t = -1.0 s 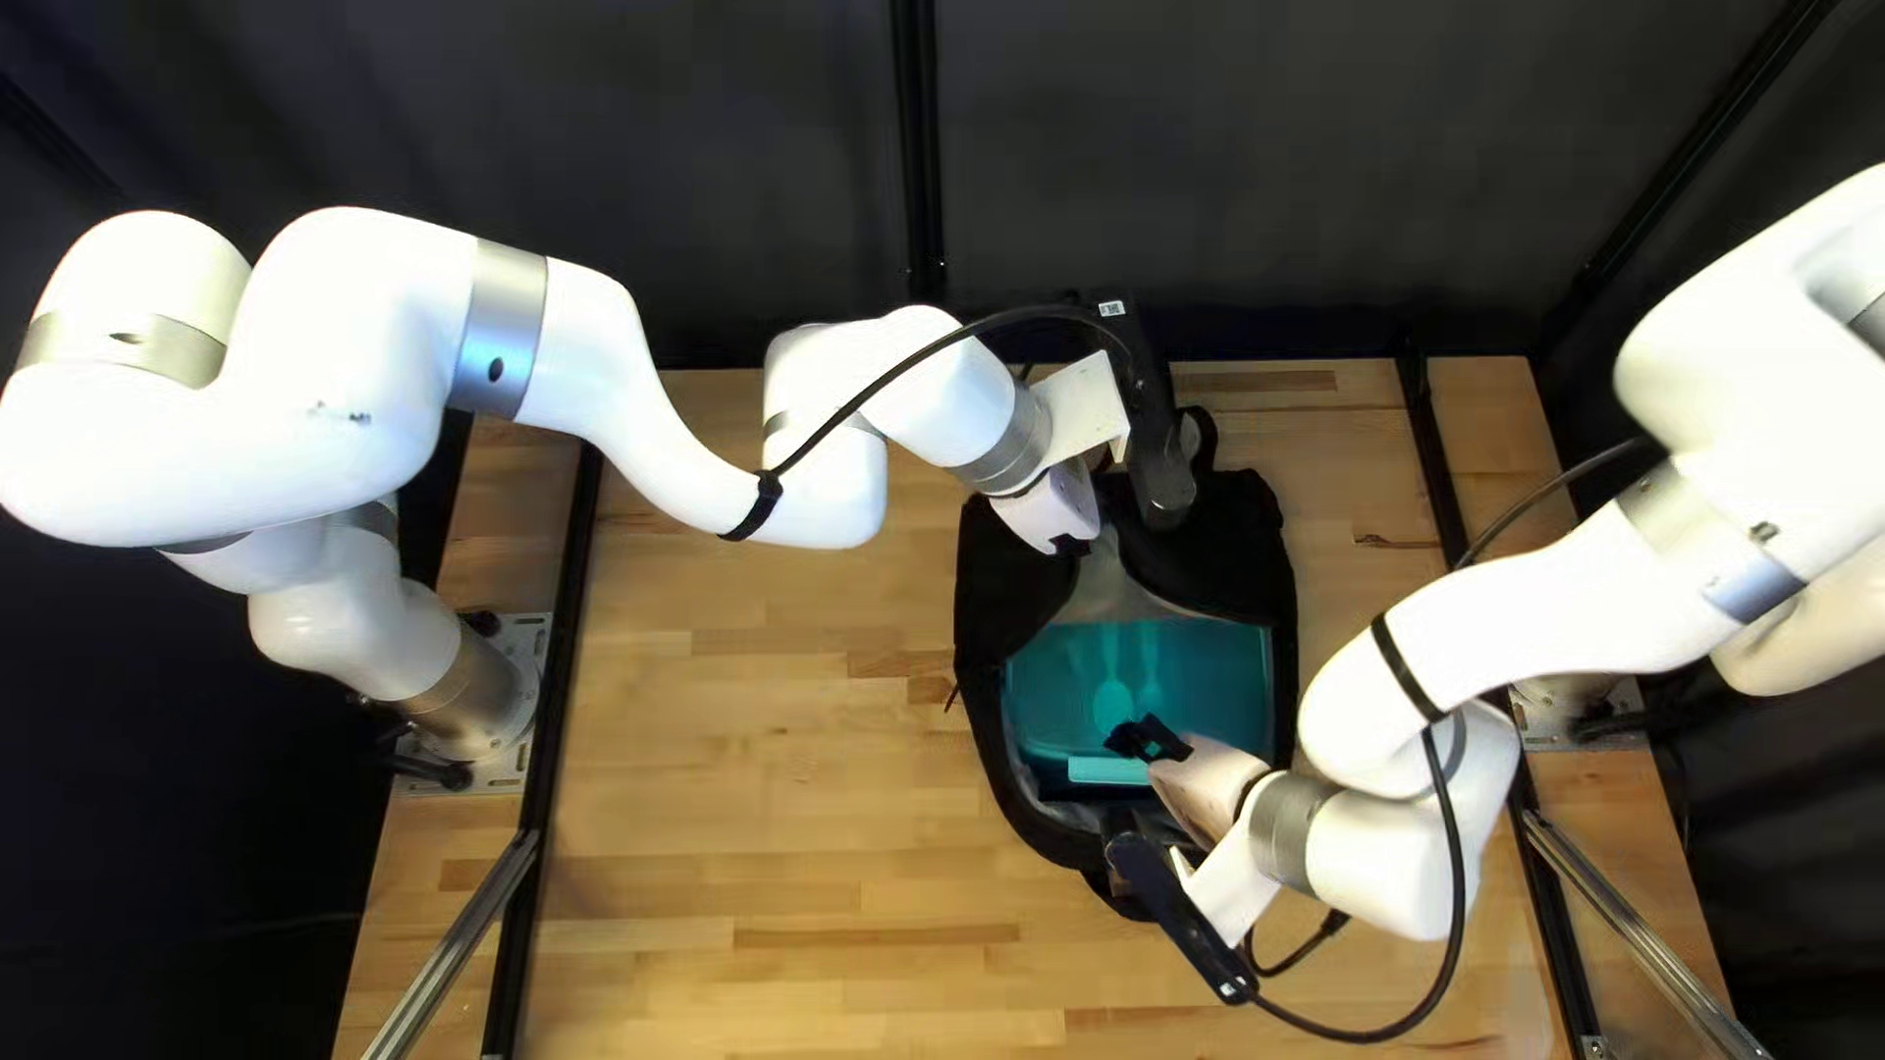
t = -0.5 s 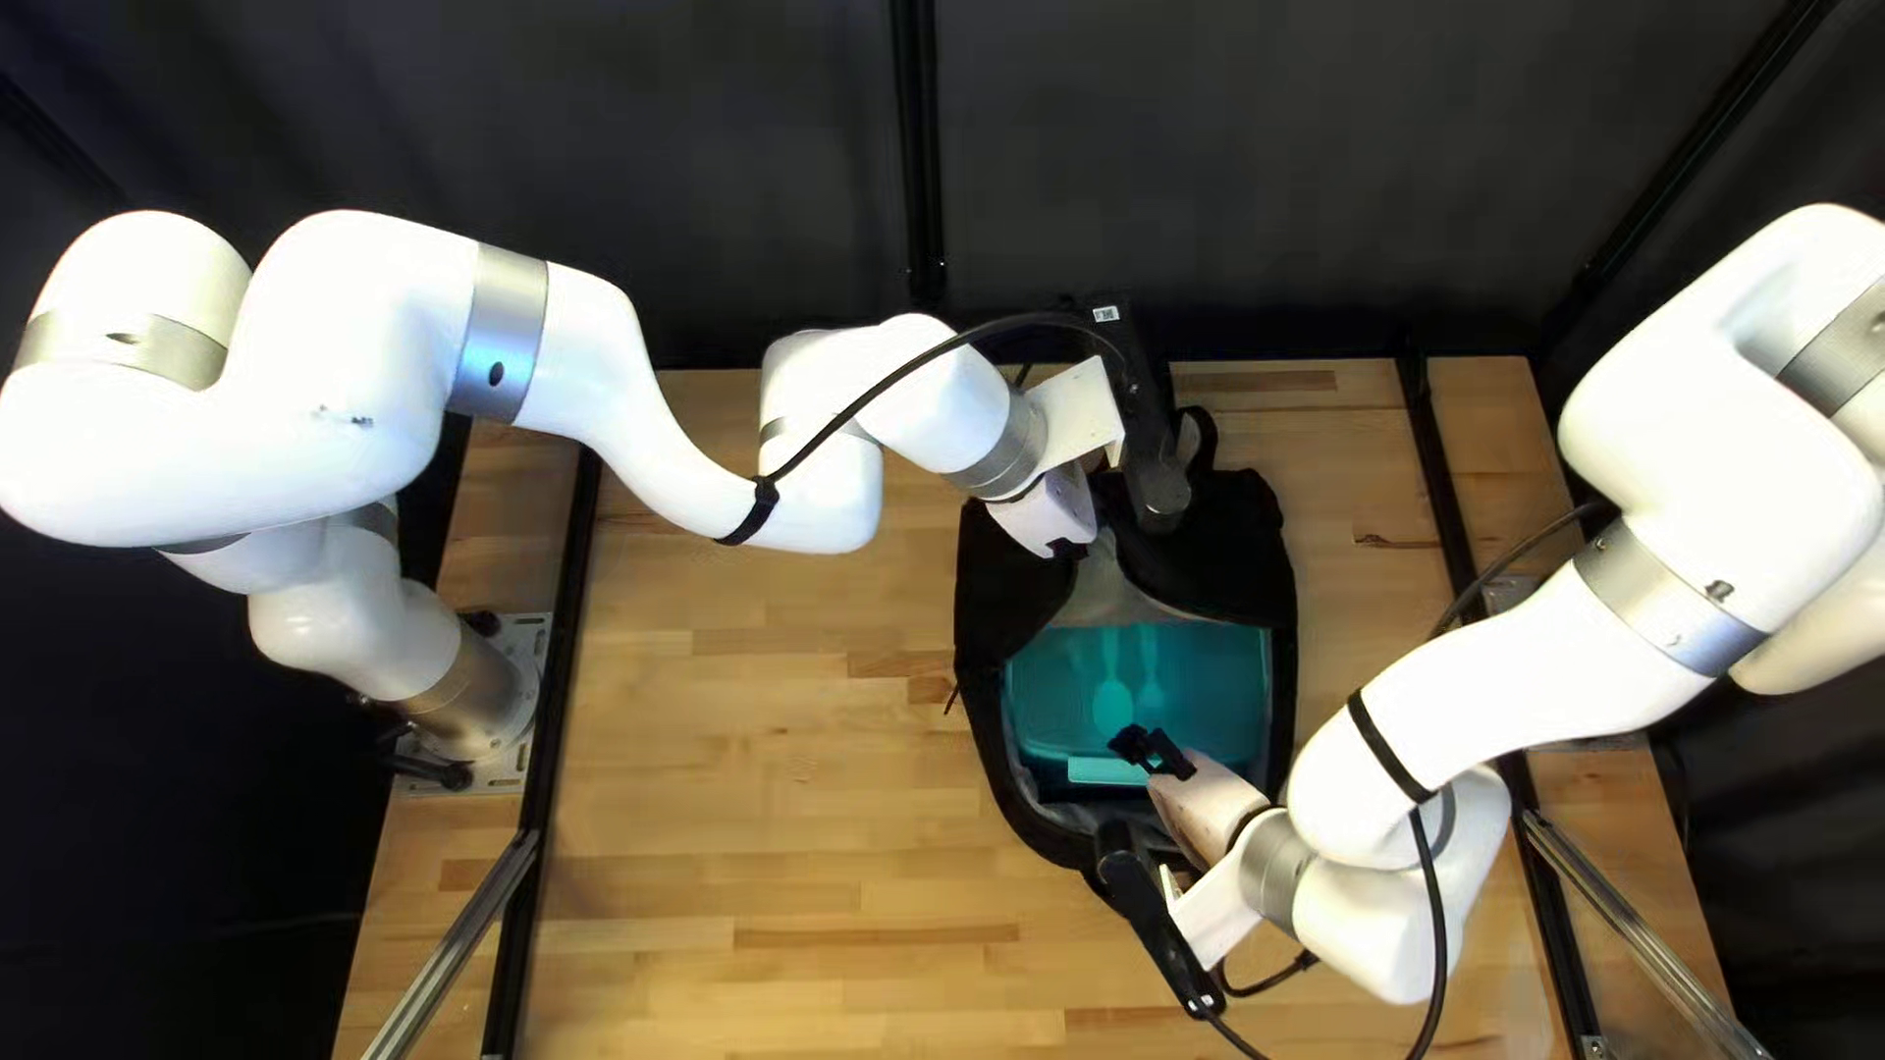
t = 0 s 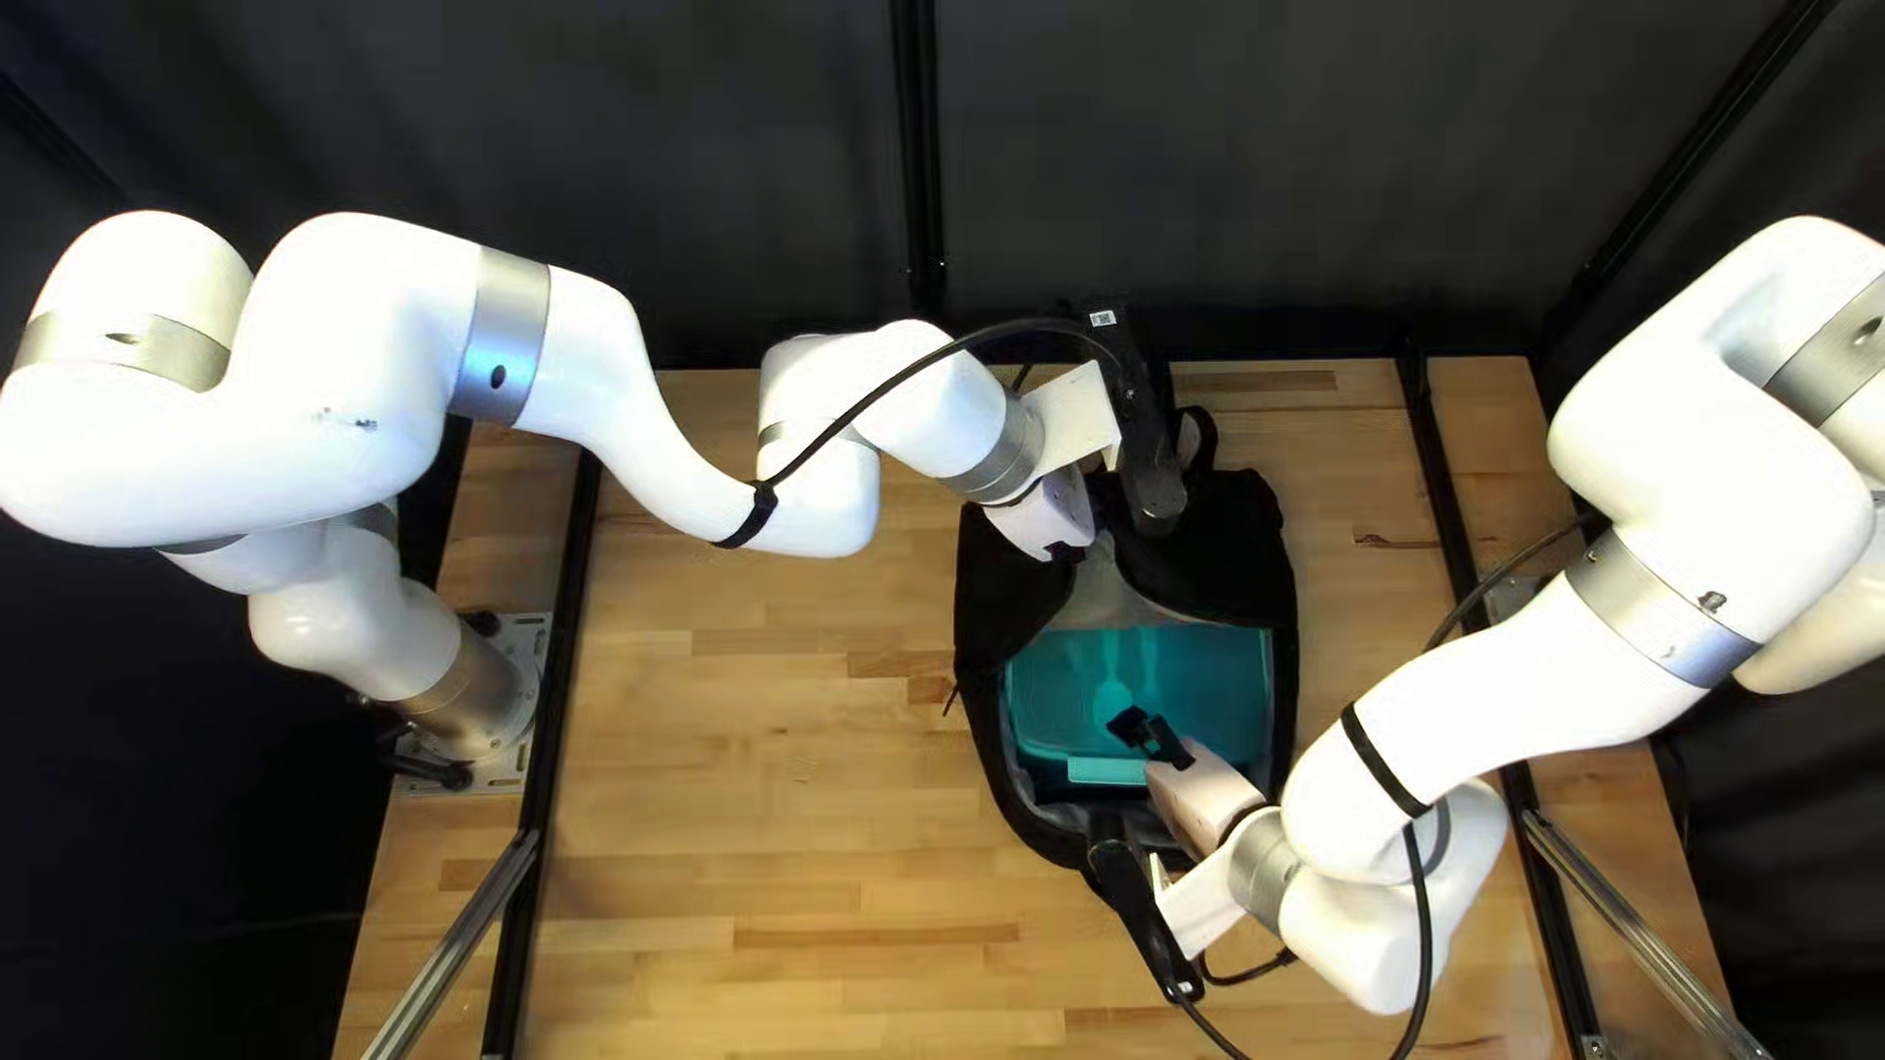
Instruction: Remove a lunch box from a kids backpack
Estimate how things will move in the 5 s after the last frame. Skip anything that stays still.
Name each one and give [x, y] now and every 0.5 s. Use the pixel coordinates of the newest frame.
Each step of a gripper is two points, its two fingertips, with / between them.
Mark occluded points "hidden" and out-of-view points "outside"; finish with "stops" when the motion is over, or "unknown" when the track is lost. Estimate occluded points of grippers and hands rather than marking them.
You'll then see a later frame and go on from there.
teal lunch box: [1140, 701] [1143, 695] [1143, 695] [1143, 695] [1138, 690] [1146, 689] [1159, 678] [1172, 665] [1207, 664] [1271, 632] [1305, 556]
black backpack: [1125, 660] [1128, 654] [1128, 654] [1128, 654] [1119, 642] [1119, 639] [1115, 634] [1110, 627] [1087, 621] [1040, 618] [962, 621]
robot's left gripper: [1085, 524]/[1085, 524] [1084, 524]/[1084, 524] [1084, 525]/[1084, 525] [1086, 523]/[1086, 523] [1089, 521]/[1089, 521] [1091, 524]/[1091, 524] [1088, 525]/[1088, 525] [1084, 525]/[1084, 525] [1047, 521]/[1047, 521] [989, 521]/[989, 521] [885, 543]/[885, 543]
robot's right gripper: [1158, 798]/[1120, 725] [1162, 767]/[1130, 698] [1161, 767]/[1132, 703] [1139, 741]/[1139, 741] [1143, 742]/[1143, 742] [1149, 719]/[1149, 719] [1156, 685]/[1156, 685] [1165, 666]/[1165, 666] [1216, 699]/[1216, 699] [1294, 687]/[1294, 687] [1334, 576]/[1334, 576]

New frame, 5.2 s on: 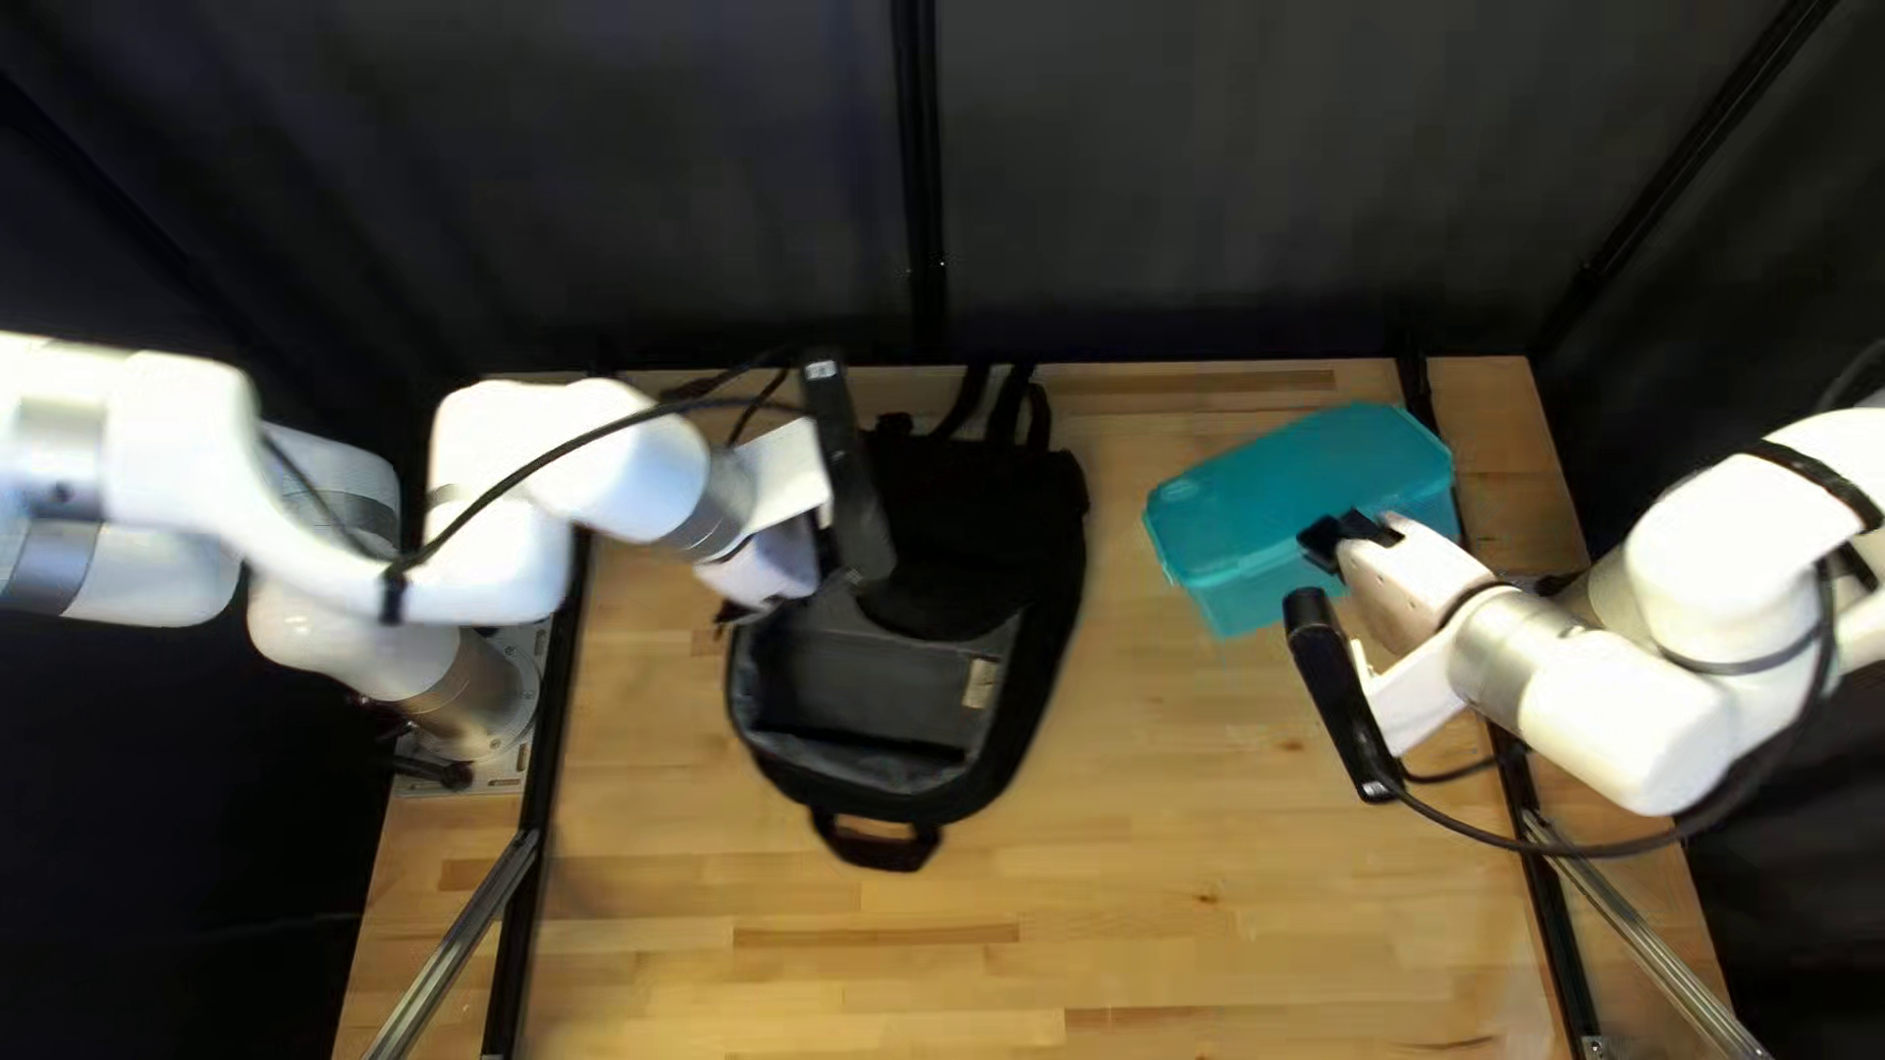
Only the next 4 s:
teal lunch box: [1299, 518] [1268, 495] [1248, 487] [1238, 498] [1229, 515] [1225, 531] [1221, 548] stops
black backpack: [913, 624] [890, 632] stops
robot's left gripper: [825, 564]/[825, 564] [787, 621]/[787, 621] [818, 573]/[838, 665] [830, 582]/[850, 684] [837, 594]/[853, 700] [838, 600]/[853, 707] [842, 605]/[857, 711] [840, 618]/[855, 724] [828, 626]/[843, 735]
robot's right gripper: [1314, 539]/[1314, 539] [1261, 513]/[1261, 513] [1266, 513]/[1266, 513] [1248, 525]/[1248, 525] [1238, 545]/[1238, 545] [1240, 590]/[1239, 587] [1261, 661]/[1241, 592] [1287, 626]/[1264, 555] [1328, 553]/[1304, 470]

